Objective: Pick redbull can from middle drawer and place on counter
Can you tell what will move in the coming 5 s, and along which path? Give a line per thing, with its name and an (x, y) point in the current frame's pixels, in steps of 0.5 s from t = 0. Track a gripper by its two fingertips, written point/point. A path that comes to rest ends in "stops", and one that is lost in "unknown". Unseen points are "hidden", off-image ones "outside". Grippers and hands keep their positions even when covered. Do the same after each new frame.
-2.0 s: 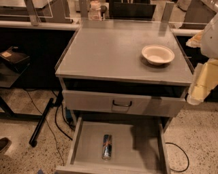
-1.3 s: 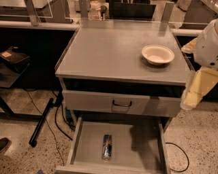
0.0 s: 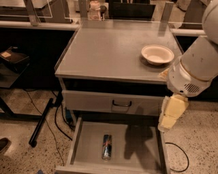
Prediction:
gripper with yellow fingers: (162, 129)/(159, 75) (156, 136)/(153, 83) (141, 150)/(140, 98) (136, 155)/(136, 105) (137, 155)/(137, 105) (133, 158)/(136, 112) (129, 161)/(135, 119) (125, 159)/(131, 119) (121, 156)/(127, 120) (116, 157)/(122, 121) (111, 158)/(118, 123)

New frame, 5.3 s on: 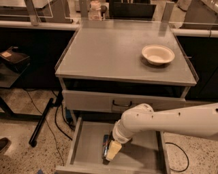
gripper with yellow fingers: (108, 159)/(115, 124) (106, 159)/(112, 124) (106, 159)/(112, 125) (107, 162)/(114, 128) (107, 162)/(115, 129) (104, 162)/(112, 129) (102, 162)/(109, 130) (102, 162)/(108, 131) (103, 161)/(108, 132) (103, 161)/(108, 133) (104, 160)/(108, 134)

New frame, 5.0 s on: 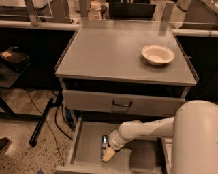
Red Bull can: (105, 147) (105, 148) (105, 149) (107, 150) (109, 151) (115, 143) (119, 140) (122, 139) (124, 136) (126, 132) (128, 123)
gripper with yellow fingers: (104, 160)/(108, 134) (103, 161)/(109, 134) (103, 162)/(109, 135) (104, 165)/(112, 136) (106, 167)/(115, 135) (112, 160)/(122, 128) (115, 157)/(126, 125) (117, 156)/(128, 123) (119, 153)/(131, 119) (120, 150)/(133, 116) (121, 141)/(136, 106)

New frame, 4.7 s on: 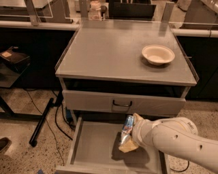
Red Bull can: (127, 131) (128, 121) (128, 116) (127, 104) (126, 92) (122, 81) (113, 71) (114, 67) (113, 60) (112, 52) (108, 48)
gripper with yellow fingers: (121, 149)/(134, 115) (121, 140)/(136, 104) (120, 135)/(136, 98) (119, 123)/(135, 85) (118, 112)/(134, 73) (115, 101)/(130, 62) (108, 90)/(119, 51) (109, 86)/(120, 47) (109, 78)/(120, 41) (109, 70)/(118, 33) (106, 66)/(113, 30)

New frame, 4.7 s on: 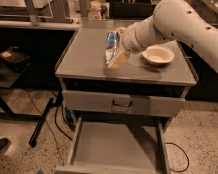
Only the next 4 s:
Red Bull can: (111, 49) (106, 48) (99, 46) (93, 46) (91, 49) (89, 52) stops
gripper with yellow fingers: (109, 67)/(117, 30) (104, 65)/(111, 30) (99, 62)/(104, 30) (94, 61)/(97, 30) (91, 64)/(94, 34) (90, 65)/(92, 36) stops

